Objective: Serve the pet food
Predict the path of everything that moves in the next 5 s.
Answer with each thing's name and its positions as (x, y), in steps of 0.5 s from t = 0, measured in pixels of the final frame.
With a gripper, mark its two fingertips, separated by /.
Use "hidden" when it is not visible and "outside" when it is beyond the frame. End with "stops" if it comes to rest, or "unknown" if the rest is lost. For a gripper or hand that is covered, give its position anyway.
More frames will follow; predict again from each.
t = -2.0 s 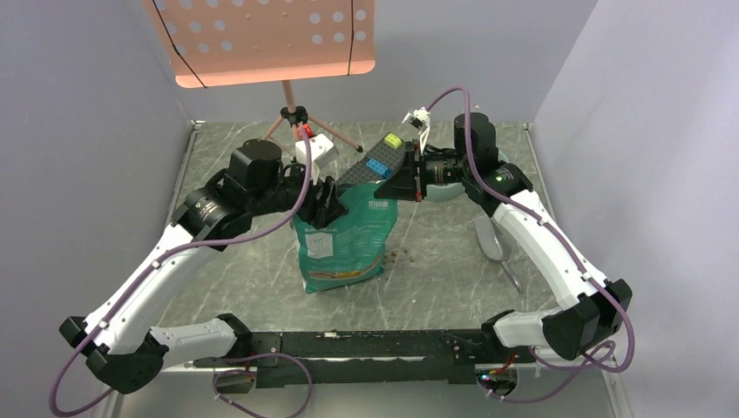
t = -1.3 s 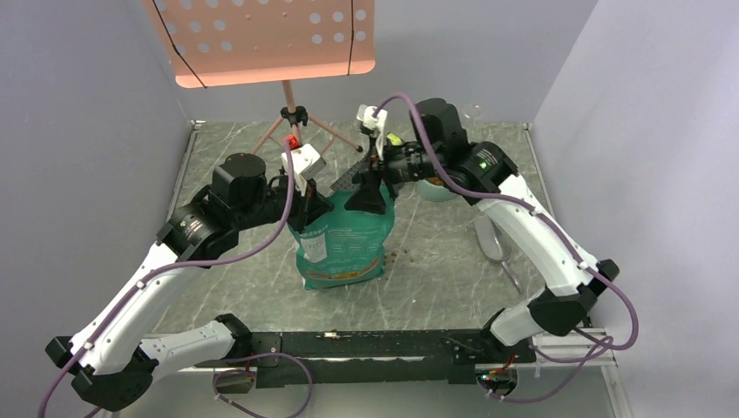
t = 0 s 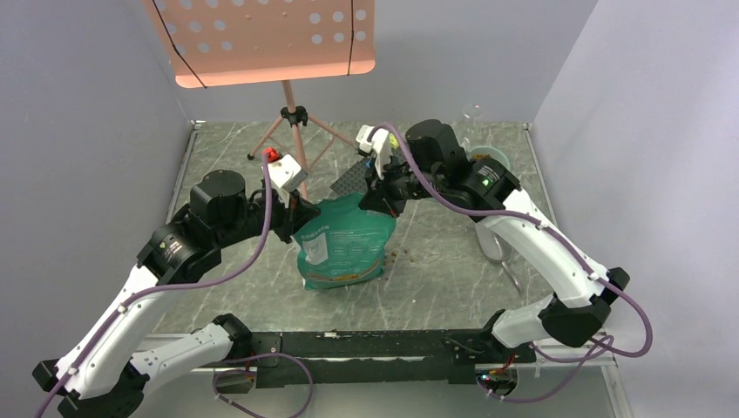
green dog food bag: (343, 241) (342, 241) (342, 241) (342, 241) (342, 240) (342, 240) (342, 241) (343, 241) (343, 241) (338, 234) (331, 226)
robot's left gripper: (317, 209)/(317, 209) (314, 211)/(314, 211) (311, 208)/(311, 208) (314, 206)/(314, 206) (316, 206)/(316, 206) (314, 208)/(314, 208) (312, 210)/(312, 210) (297, 213)/(297, 213) (297, 214)/(297, 214) (298, 222)/(298, 222) (256, 185)/(287, 203)
robot's right gripper: (362, 203)/(362, 203) (340, 217)/(348, 197) (316, 207)/(316, 207) (337, 205)/(337, 205) (358, 197)/(358, 197) (368, 198)/(368, 198) (373, 198)/(373, 198) (381, 198)/(381, 198) (382, 199)/(382, 199) (358, 174)/(358, 174) (344, 162)/(344, 162)

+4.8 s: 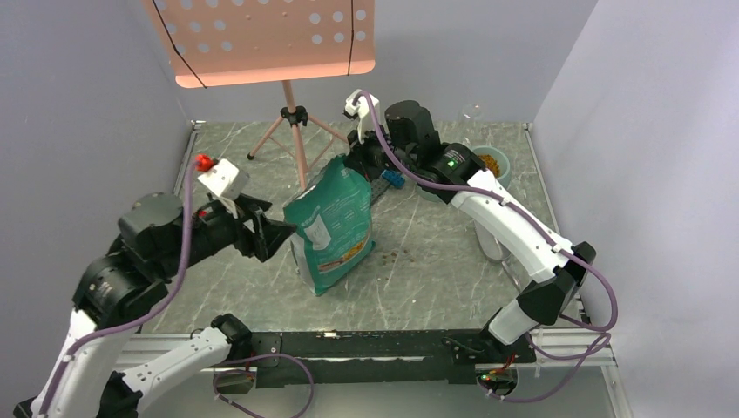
green dog food bag: (331, 226) (330, 226) (330, 226) (327, 227) (312, 229) (310, 227) (309, 226) (314, 225) (330, 224) stops
robot's left gripper: (272, 204)/(297, 223) (265, 158)/(303, 173) (298, 177)/(329, 192) (324, 187)/(324, 187) (298, 200)/(298, 200) (298, 197)/(298, 197) (299, 196)/(299, 196) (296, 194)/(297, 194) (259, 151)/(293, 145) (297, 138)/(331, 142) (326, 148)/(346, 150)
robot's right gripper: (345, 162)/(345, 162) (344, 163)/(344, 163) (345, 164)/(345, 164) (342, 166)/(342, 166) (288, 173)/(316, 147) (325, 234)/(353, 200) (284, 258)/(315, 222) (295, 225)/(295, 225) (336, 206)/(336, 206) (352, 209)/(352, 209) (348, 210)/(348, 210)

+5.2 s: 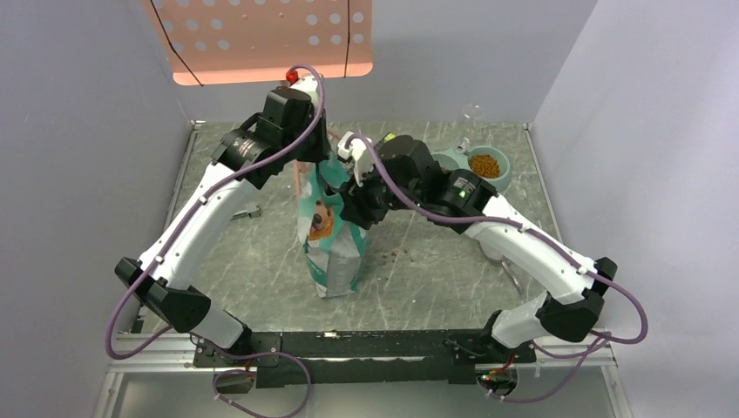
green dog food bag: (333, 226) (332, 220) (331, 214) (337, 213) (359, 217) (371, 221) (375, 224) stops
robot's left gripper: (327, 147)/(327, 147) (291, 156)/(291, 156) (274, 163)/(274, 163) (247, 154)/(276, 149) (270, 163)/(300, 173) (314, 175)/(330, 197) (331, 177)/(342, 200) (347, 184)/(347, 184) (338, 180)/(338, 180) (333, 182)/(334, 182) (340, 167)/(348, 183)
robot's right gripper: (341, 216)/(351, 201) (295, 227)/(320, 198) (330, 195)/(330, 195) (358, 186)/(358, 186) (386, 196)/(386, 196) (399, 201)/(399, 201) (405, 203)/(405, 203) (401, 213)/(422, 196) (348, 225)/(375, 192) (358, 188)/(358, 187) (365, 186)/(365, 186)

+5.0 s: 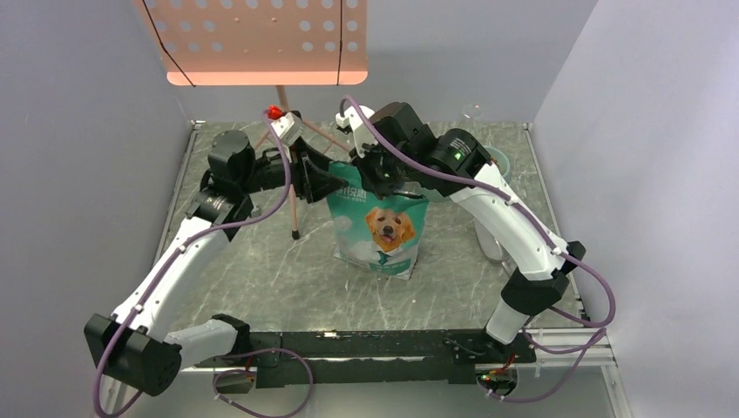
robot's left gripper: (340, 167)/(348, 183) (350, 180)/(350, 180) (345, 186)/(345, 186) (340, 192)/(340, 192) (338, 189)/(338, 189) (335, 188)/(335, 188) (333, 188)/(333, 188) (332, 188)/(332, 188) (332, 189)/(332, 189) (332, 189)/(332, 189) (323, 181)/(325, 188)
robot's right gripper: (365, 187)/(365, 187) (368, 201)/(380, 189) (404, 206)/(404, 206) (359, 204)/(370, 188) (344, 198)/(344, 198) (359, 193)/(359, 193) (379, 190)/(379, 190) (398, 185)/(398, 185) (404, 185)/(404, 185) (409, 184)/(412, 182) (429, 188)/(447, 176)

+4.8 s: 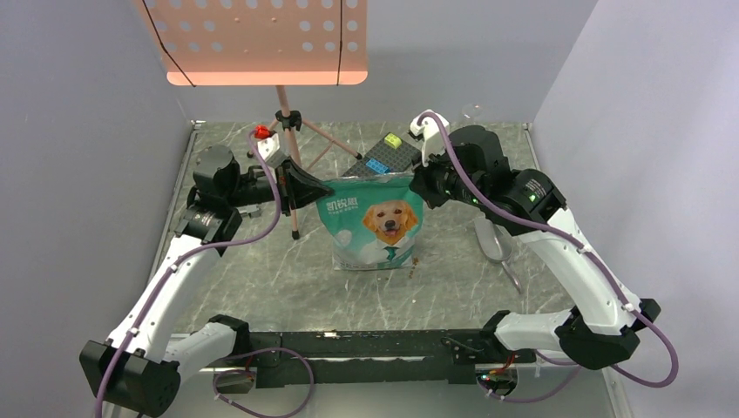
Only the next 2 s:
robot's left gripper: (331, 189)/(331, 189) (319, 175)/(324, 189) (319, 177)/(326, 194) (288, 159)/(308, 182) (178, 125)/(222, 132)
robot's right gripper: (415, 184)/(415, 184) (425, 196)/(450, 176) (396, 193)/(424, 165) (439, 140)/(481, 134) (534, 124)/(579, 142)

